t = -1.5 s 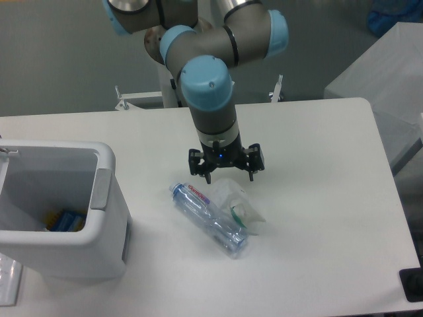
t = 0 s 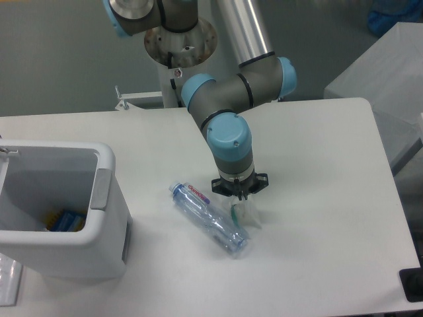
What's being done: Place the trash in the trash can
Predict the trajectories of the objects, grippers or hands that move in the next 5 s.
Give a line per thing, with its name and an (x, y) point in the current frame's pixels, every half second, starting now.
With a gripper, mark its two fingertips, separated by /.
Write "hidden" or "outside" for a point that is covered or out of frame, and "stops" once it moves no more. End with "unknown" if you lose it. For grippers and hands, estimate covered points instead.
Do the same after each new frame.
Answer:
white plastic wrapper: (243, 209) (256, 205) (257, 197) (213, 178) (114, 172) (42, 179) (22, 186) (57, 213) (50, 211) stops
gripper: (246, 197)/(241, 198) (255, 190)/(255, 190) (278, 180)/(278, 180) (230, 149)/(229, 149) (129, 141)/(127, 141) (48, 148)/(46, 148) (41, 166)/(32, 162) (71, 171)/(17, 152) (151, 175)/(97, 170) (235, 195)/(198, 209) (253, 210)/(223, 229)

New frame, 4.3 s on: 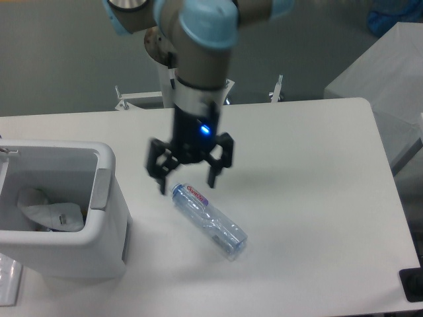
clear plastic water bottle: (210, 219) (210, 219) (210, 219) (210, 219) (210, 219) (210, 218) (210, 214) (211, 213) (211, 213) (216, 214) (230, 216)
gripper: (208, 181)/(163, 185) (245, 207)/(213, 224) (258, 219)/(227, 237) (258, 231)/(228, 248) (252, 236)/(222, 252) (249, 238)/(221, 253) (246, 239)/(223, 252) (245, 239)/(223, 251) (245, 240)/(224, 251) (246, 240)/(225, 251) (269, 246)/(243, 256)

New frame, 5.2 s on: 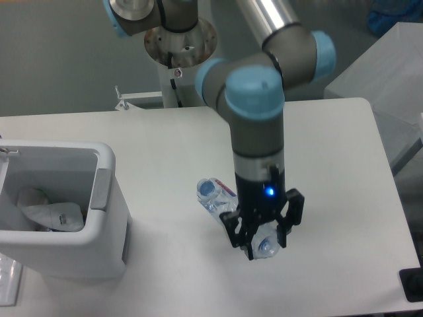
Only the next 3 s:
clear plastic water bottle: (237, 217) (218, 185) (146, 142) (77, 149) (46, 178) (46, 192) (66, 196)
gripper: (279, 246)/(251, 257) (276, 205)/(237, 215) (175, 144)/(125, 147) (99, 162)/(48, 160) (68, 205)/(20, 202) (61, 217)/(13, 213) (72, 205)/(3, 199)

